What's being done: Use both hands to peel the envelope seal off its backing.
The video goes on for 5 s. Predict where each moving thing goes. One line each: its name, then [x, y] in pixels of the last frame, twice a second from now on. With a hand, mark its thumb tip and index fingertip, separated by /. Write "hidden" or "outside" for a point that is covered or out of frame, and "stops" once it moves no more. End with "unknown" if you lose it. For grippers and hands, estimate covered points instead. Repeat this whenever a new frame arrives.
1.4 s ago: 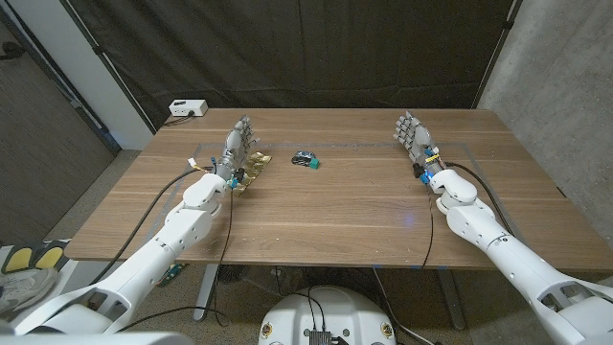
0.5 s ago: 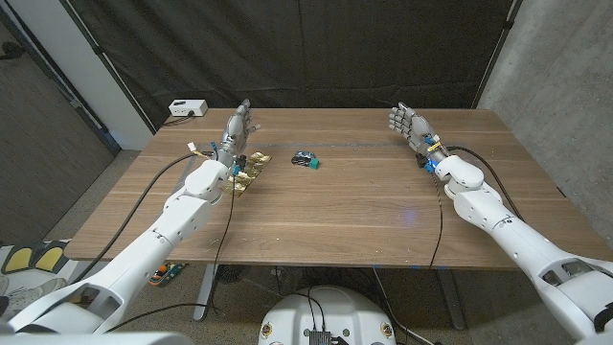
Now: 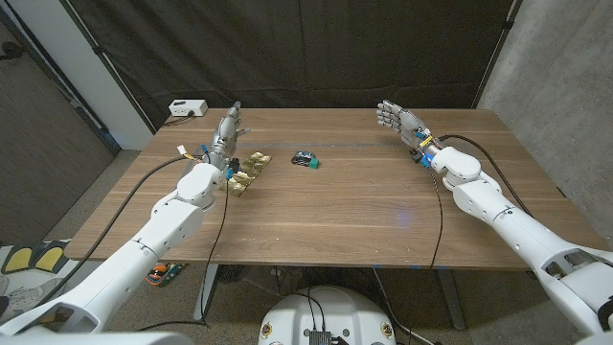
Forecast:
left robot hand: [249, 129]/[239, 103] [241, 133]/[233, 105] [232, 137]/[227, 108] [226, 140]/[223, 110] [223, 143]/[221, 112] stops
right robot hand: [382, 123]/[384, 102] [369, 121]/[367, 103] [355, 119]/[350, 104] [335, 111]/[333, 104] [319, 114]/[318, 105] [305, 119]/[303, 107] [294, 124]/[292, 112] [284, 129]/[282, 116] [275, 134]/[273, 121] [269, 141]/[266, 129] [263, 147]/[264, 134]

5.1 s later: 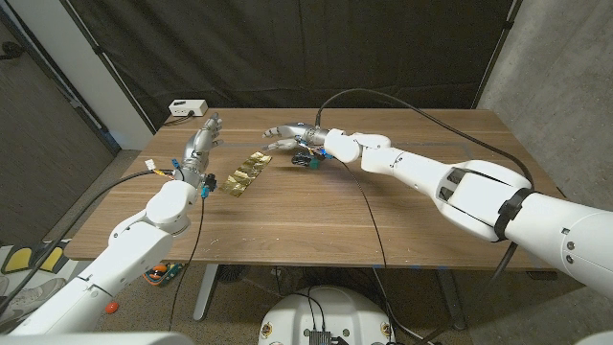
gold foil backing strip: [246, 173] [246, 173] [246, 173] [246, 173] [246, 173] [245, 173] [244, 173] [239, 177] [236, 179] stops
round gold envelope seal: [244, 176] [244, 176] [244, 176] [244, 176] [244, 176] [243, 176] [242, 176] [237, 180] [234, 181] stops
left robot hand: [222, 142]/[217, 113] [223, 141]/[217, 113] [224, 140]/[217, 112] [223, 140]/[217, 112] [222, 139]/[216, 112] [221, 139]/[216, 111] [220, 139]/[214, 110] [217, 140]/[211, 112] [215, 140]/[208, 112] [212, 139]/[205, 113] [210, 138]/[203, 112]
right robot hand: [262, 149]/[263, 135] [265, 151]/[266, 139] [267, 153]/[268, 143] [267, 156]/[269, 146] [266, 159]/[270, 149] [265, 162]/[271, 152] [262, 160]/[270, 152] [258, 162]/[264, 157] [258, 165]/[262, 160] stops

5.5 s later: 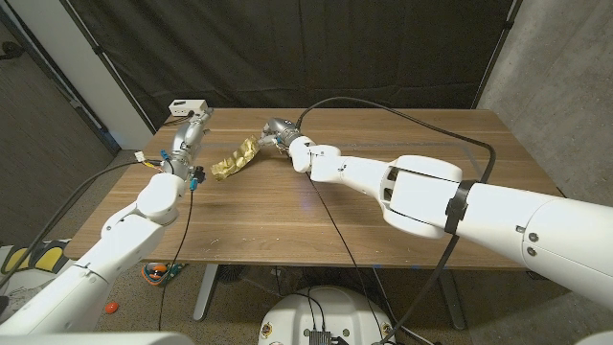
gold foil backing strip: [237, 159] [257, 129] [279, 115] [290, 100] [300, 90] [307, 84] [311, 81] [313, 80] [312, 80] [310, 80] [306, 79]
round gold envelope seal: [237, 162] [255, 133] [278, 120] [288, 105] [297, 97] [302, 91] [305, 89] [307, 90] [306, 92] [303, 93] [299, 92]
left robot hand: [209, 130]/[211, 109] [211, 114]/[214, 105] [217, 107]/[215, 101] [224, 101]/[219, 96] [230, 96]/[225, 91] [240, 90]/[234, 85] [256, 87]/[252, 79] [269, 85]/[264, 74] [281, 88]/[279, 79] [289, 91]/[289, 84] [295, 94]/[295, 87]
right robot hand: [258, 144]/[262, 137] [268, 116]/[271, 109] [282, 96]/[284, 91] [297, 81]/[299, 77] [310, 72]/[312, 67] [319, 66]/[322, 61] [323, 64]/[327, 58] [326, 62]/[330, 58] [325, 63]/[328, 59] [321, 63]/[325, 59] [317, 63]/[321, 59]

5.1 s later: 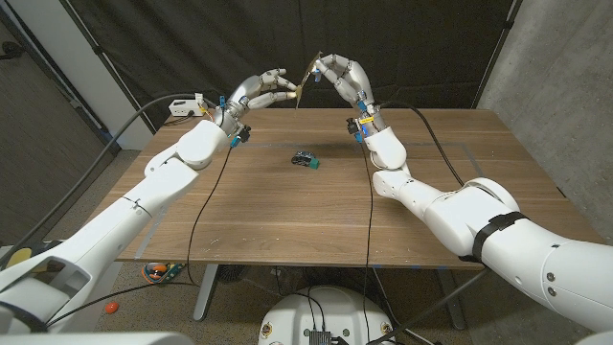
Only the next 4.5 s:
gold foil backing strip: [306, 79] [304, 78] [305, 80] [306, 78] [305, 87] [304, 90] [308, 88] [315, 82] [311, 75] [305, 93]
round gold envelope seal: [299, 91] [298, 92] [299, 94] [300, 95] [300, 94] [300, 90] [302, 88] [304, 92] [293, 90] [298, 174]
left robot hand: [296, 95]/[296, 88] [296, 94]/[296, 88] [298, 93]/[295, 89] [299, 93]/[296, 89] [300, 94]/[297, 90] [299, 90]/[295, 86] [300, 88]/[297, 84] [301, 92]/[298, 88] [291, 90]/[288, 81] [278, 90]/[276, 62]
right robot hand: [316, 62]/[320, 58] [312, 62]/[316, 58] [312, 61]/[315, 58] [313, 59]/[316, 56] [318, 57]/[322, 53] [323, 56]/[327, 52] [326, 56]/[330, 53] [324, 59]/[329, 56] [322, 60]/[326, 55] [330, 60]/[335, 46]

